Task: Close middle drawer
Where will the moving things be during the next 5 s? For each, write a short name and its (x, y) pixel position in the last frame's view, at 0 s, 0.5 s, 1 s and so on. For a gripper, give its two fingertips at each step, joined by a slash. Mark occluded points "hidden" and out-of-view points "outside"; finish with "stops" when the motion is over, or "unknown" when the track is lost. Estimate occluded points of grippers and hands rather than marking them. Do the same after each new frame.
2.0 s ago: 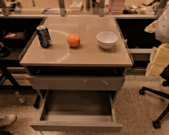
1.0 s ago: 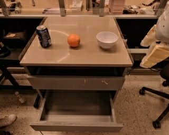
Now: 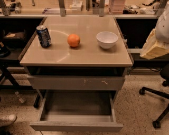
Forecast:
robot gripper: (141, 56)/(141, 53) (142, 74)/(142, 71) (143, 92)/(142, 90) (142, 108)/(141, 106) (138, 120)/(137, 118) (134, 131)/(133, 130) (131, 134)/(130, 134) (130, 134)/(129, 134) (124, 134)/(123, 134) (116, 134)/(115, 134) (110, 134)/(109, 134)

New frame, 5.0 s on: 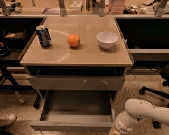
gray wooden drawer: (77, 111) (77, 111) (77, 111) (77, 110) (77, 110) (77, 109) (77, 105) stops
robot gripper: (110, 134)/(109, 134) (108, 134)/(108, 133) (106, 134)/(106, 131) (107, 134)/(106, 131) (107, 134)/(107, 130) (108, 134)/(107, 126) (109, 134)/(110, 117) (108, 134)/(108, 121) (107, 132)/(107, 126) (106, 130)/(106, 128) (104, 126)/(104, 124)

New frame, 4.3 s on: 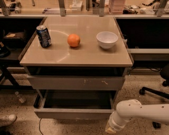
gray wooden drawer: (77, 104) (77, 104) (77, 104) (77, 104) (77, 104) (77, 103) (77, 101) (78, 99) stops
robot gripper: (106, 131)/(106, 129) (105, 127)/(105, 125) (103, 124)/(103, 121) (102, 121)/(102, 119) (102, 121)/(102, 118) (102, 124)/(102, 117) (103, 133)/(104, 110) (103, 132)/(104, 108) (102, 127)/(103, 112) (101, 120)/(101, 116) (100, 115)/(100, 113)

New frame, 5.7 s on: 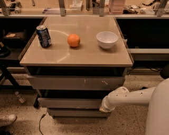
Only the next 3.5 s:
robot gripper: (100, 110)/(101, 108) (101, 109)/(102, 107) (101, 109)/(102, 107) (101, 112)/(102, 105) (101, 121)/(103, 100) (101, 121)/(103, 100) (104, 123)/(107, 100) outside

